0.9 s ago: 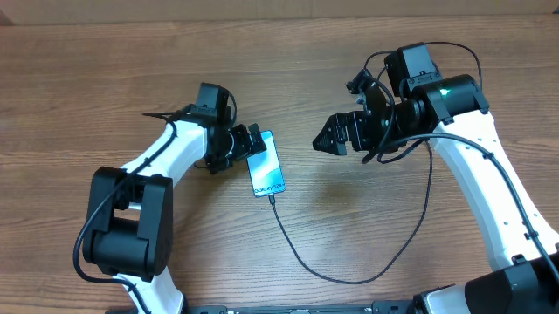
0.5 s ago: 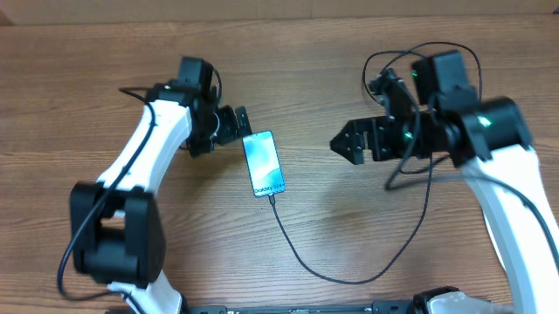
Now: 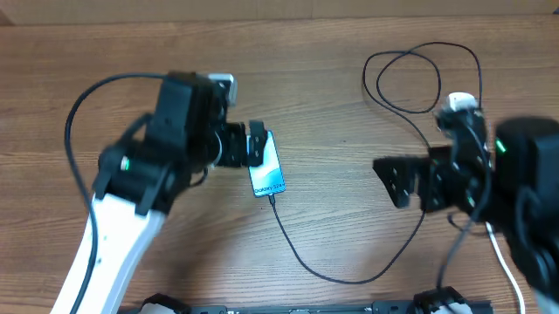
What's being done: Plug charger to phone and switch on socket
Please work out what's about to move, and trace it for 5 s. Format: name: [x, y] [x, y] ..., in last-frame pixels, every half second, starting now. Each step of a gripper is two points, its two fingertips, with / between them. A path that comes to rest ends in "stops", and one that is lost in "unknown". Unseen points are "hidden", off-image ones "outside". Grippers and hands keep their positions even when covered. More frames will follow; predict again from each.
robot's left gripper: [220, 131]/[269, 137] [241, 167]/[286, 184] [241, 167]/[287, 183] [241, 168]/[287, 183] [180, 158]/[229, 162] [150, 168]/[201, 174] [163, 174]/[210, 184] [159, 171]/[207, 182] [162, 181]/[207, 187] stops
robot's right gripper: [380, 166]/[429, 154] [402, 203]/[455, 190] stops

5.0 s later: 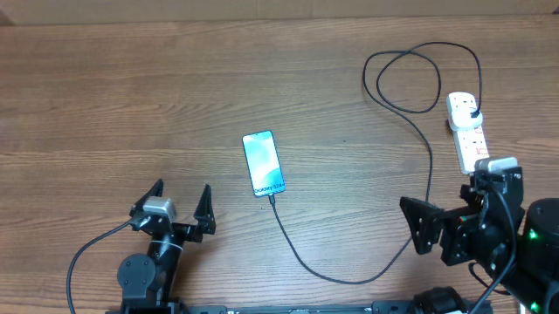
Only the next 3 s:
robot's right gripper: [405, 201]/[458, 189] [372, 153]/[421, 140] [372, 181]/[415, 168] [372, 184]/[415, 169] [365, 191]/[405, 175] stops

